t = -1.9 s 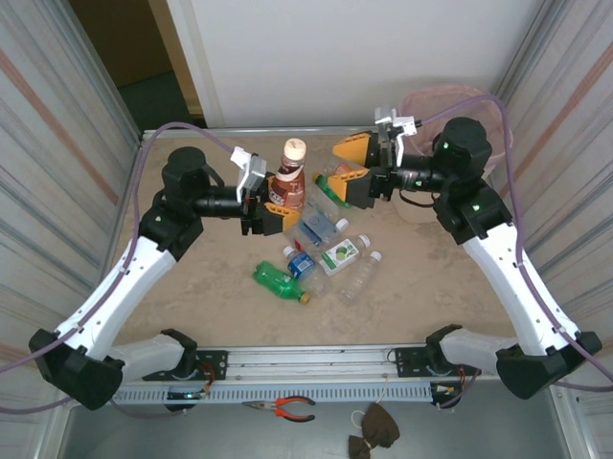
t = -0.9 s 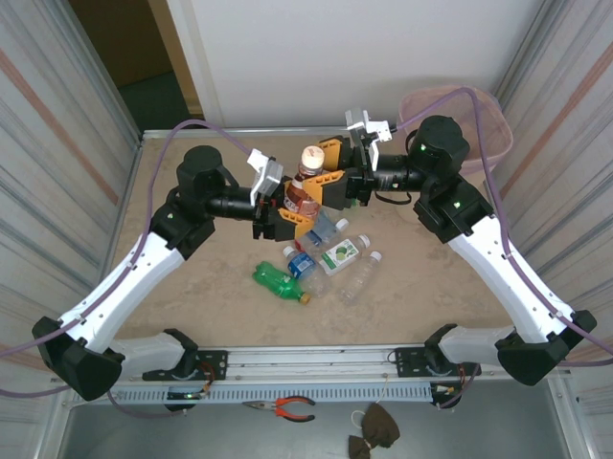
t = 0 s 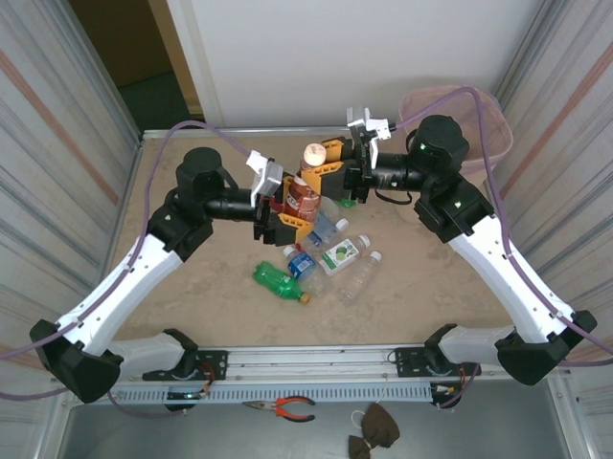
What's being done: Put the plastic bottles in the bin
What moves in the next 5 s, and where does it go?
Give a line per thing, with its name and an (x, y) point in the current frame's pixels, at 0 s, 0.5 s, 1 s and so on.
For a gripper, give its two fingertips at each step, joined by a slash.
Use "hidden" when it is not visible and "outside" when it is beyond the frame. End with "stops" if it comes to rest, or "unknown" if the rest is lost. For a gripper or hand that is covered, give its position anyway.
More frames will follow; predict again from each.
brown-labelled bottle with cream cap: (305, 188) (351, 145) (389, 148) (427, 151) (457, 153) hidden (456, 158) hidden hidden hidden hidden
robot's left gripper: (314, 198)/(312, 228) (268, 180)/(278, 210) (233, 188)/(251, 208) (232, 207)/(251, 222) (230, 206)/(250, 222) (230, 206)/(249, 221) (230, 207)/(249, 222) (229, 207)/(248, 221) (225, 206)/(245, 220) (204, 201)/(227, 210) (178, 197)/(202, 200)
robot's right gripper: (306, 172)/(307, 158) (361, 126)/(369, 119) (438, 93)/(450, 93) (458, 106)/(472, 104) (452, 141)/(464, 138) (440, 161)/(452, 157) (434, 159)/(456, 153) (433, 134)/(459, 126) (385, 147)/(410, 134) (316, 211)/(335, 192) (272, 251)/(290, 233)

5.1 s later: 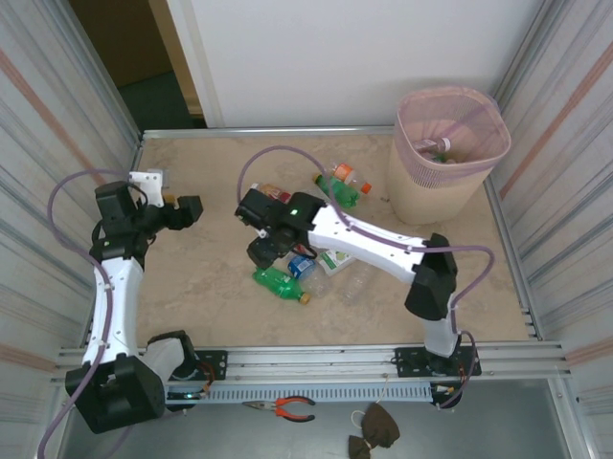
green bottle with yellow cap: (280, 282) (280, 282) (280, 284) (281, 285) (280, 283) (280, 258) (280, 218) (363, 143) (442, 102) (433, 130) (429, 150)
robot's left gripper: (176, 197)/(200, 199) (174, 198)/(198, 199) (175, 198)/(198, 199) (174, 198)/(198, 199) (174, 198)/(198, 199) (174, 198)/(198, 199) (175, 198)/(199, 199) (178, 196)/(201, 198) (186, 196)/(206, 199) (188, 202)/(208, 206) (190, 205)/(209, 208)
robot's right gripper: (262, 256)/(282, 239) (253, 276)/(273, 257) (255, 285)/(272, 265) (259, 286)/(274, 268) (259, 283)/(272, 267) (242, 258)/(259, 244) (255, 191)/(274, 185) (349, 108)/(370, 109) (440, 64)/(462, 69) (420, 105)/(440, 108) (402, 145)/(420, 148)

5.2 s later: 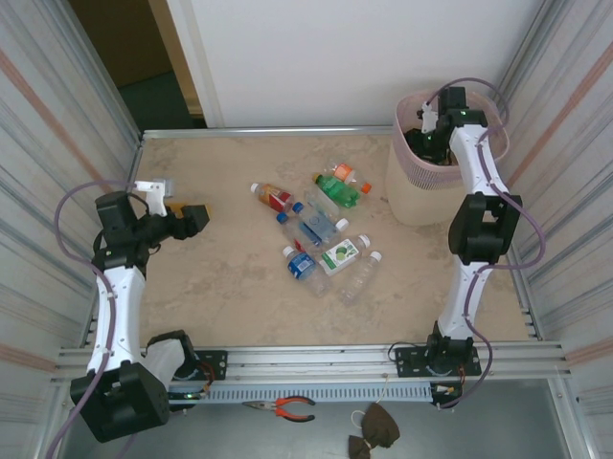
robot's right gripper: (399, 153)/(416, 156) (398, 154)/(416, 157) (405, 143)/(428, 147) (424, 109)/(449, 113) (410, 136)/(439, 141) (368, 220)/(395, 227) (354, 272)/(381, 285) (346, 276)/(370, 295) (344, 281)/(363, 298) (344, 282)/(360, 297) (354, 280)/(369, 294)

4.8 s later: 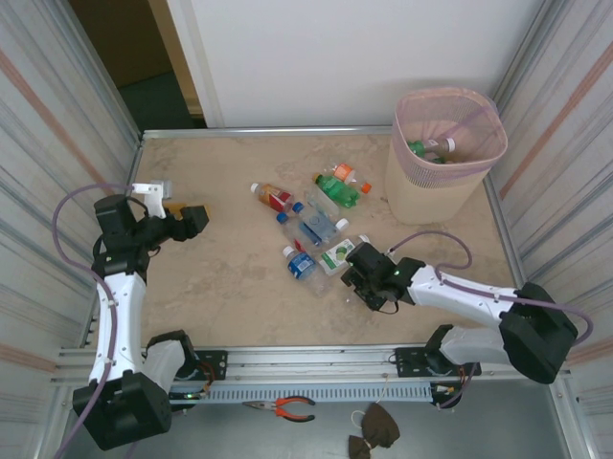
clear unlabelled bottle with white cap: (364, 280) (377, 262) (403, 214) (428, 166) (452, 120) (441, 135) (436, 151) (435, 155) (433, 156) hidden hidden
robot's right gripper: (349, 280)/(364, 295) (360, 269)/(377, 281) (365, 234)/(387, 238) (407, 169)/(432, 172) (440, 135)/(464, 138) (429, 145)/(449, 146) (422, 169)/(442, 170) (420, 168)/(448, 170) (427, 147)/(458, 148) (418, 142)/(456, 141) (383, 188)/(413, 194)

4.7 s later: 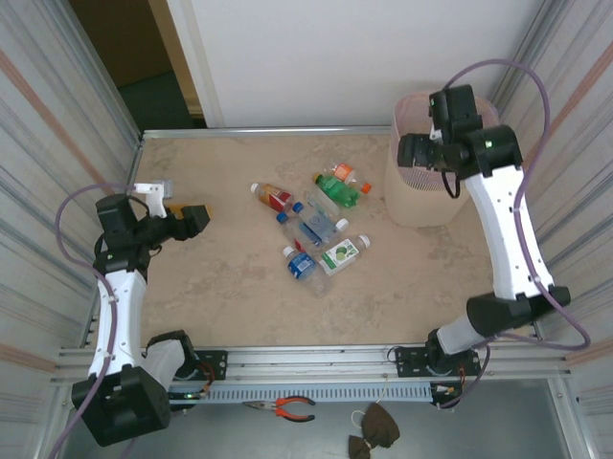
robot's right gripper: (410, 153)/(449, 156) (355, 212)/(382, 214) (304, 257)/(326, 246) (295, 273)/(315, 258) (293, 278)/(313, 262) (282, 277)/(305, 263) (276, 273)/(299, 259) (281, 274)/(301, 259) (284, 278)/(305, 266) stops

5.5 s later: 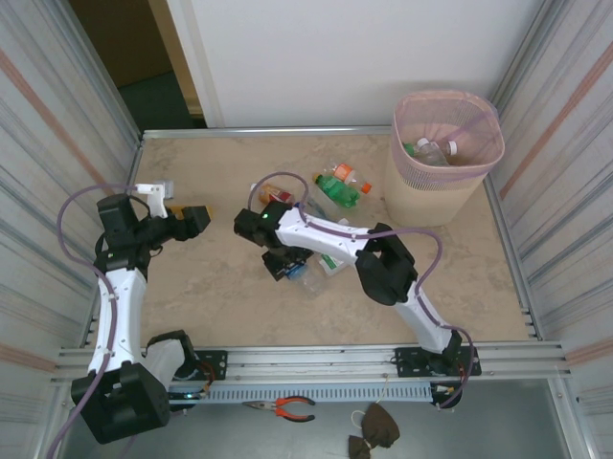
green bottle with yellow cap: (412, 155) (412, 155) hidden (412, 155) (412, 155) (412, 154) (417, 154) (431, 157) (423, 153) (416, 149) (416, 149)
blue-labelled bottle with white cap: (301, 273) (299, 249) (351, 167) (418, 127) (451, 116) (453, 140) (452, 158) hidden hidden (448, 161) (448, 161)
robot's left gripper: (192, 208)/(210, 209) (192, 208)/(210, 209) (192, 208)/(210, 209) (193, 211)/(211, 211) (192, 212)/(211, 212) (192, 212)/(211, 212) (193, 212)/(211, 212) (193, 212)/(211, 212) (193, 213)/(211, 213) (227, 217)/(246, 216) (245, 206)/(265, 202)
robot's right gripper: (285, 272)/(302, 259) (281, 242)/(302, 230) (335, 157)/(360, 152) (421, 106)/(448, 106) (447, 101)/(472, 101) (440, 133)/(462, 132) (446, 160)/(467, 159) (435, 169)/(464, 169) (436, 142)/(471, 142) (429, 141)/(450, 141) (409, 140)/(419, 142)

